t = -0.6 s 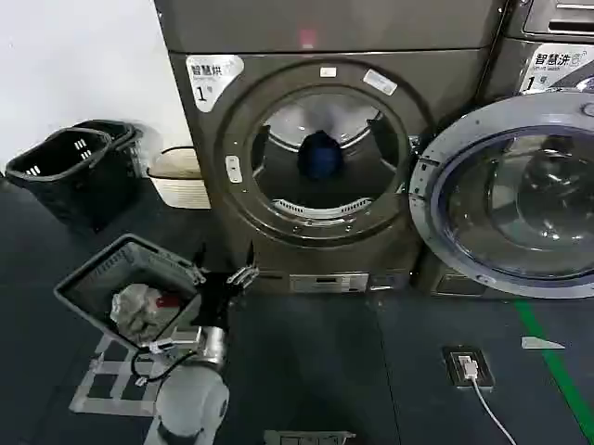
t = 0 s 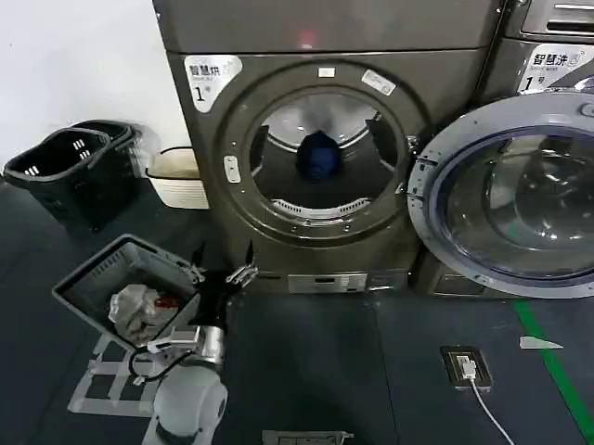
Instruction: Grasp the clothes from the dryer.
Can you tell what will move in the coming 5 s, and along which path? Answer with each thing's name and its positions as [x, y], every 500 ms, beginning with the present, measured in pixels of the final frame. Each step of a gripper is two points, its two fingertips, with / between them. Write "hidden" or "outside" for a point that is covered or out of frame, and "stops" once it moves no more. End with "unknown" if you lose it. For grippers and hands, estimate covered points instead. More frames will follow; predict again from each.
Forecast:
dark blue garment: [318, 156] [305, 156] [292, 156] [283, 156] [279, 158] [277, 164] [276, 173] [275, 184] [274, 194] [272, 211] [271, 236]
robot's left gripper: [214, 253]/[251, 254] [212, 250]/[249, 251] [213, 249]/[250, 249] [215, 247]/[252, 248] [213, 245]/[250, 245] [213, 241]/[250, 242] [212, 239]/[249, 240] [212, 239]/[249, 240] [212, 239]/[249, 240] [217, 243]/[254, 244] [219, 243]/[255, 244]

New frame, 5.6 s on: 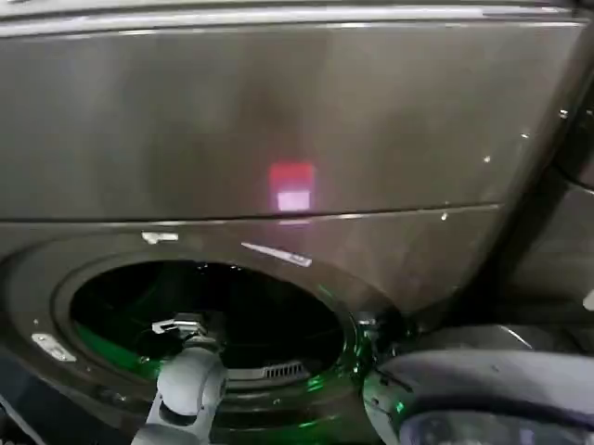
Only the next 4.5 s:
robot's left gripper: [220, 238]/[255, 239] [227, 226]/[261, 227] [244, 192]/[274, 194] [297, 198]/[318, 214] [308, 240]/[314, 264] [288, 261]/[289, 271] [288, 262]/[288, 262] [302, 229]/[302, 229] [280, 193]/[280, 193] [248, 197]/[248, 197]

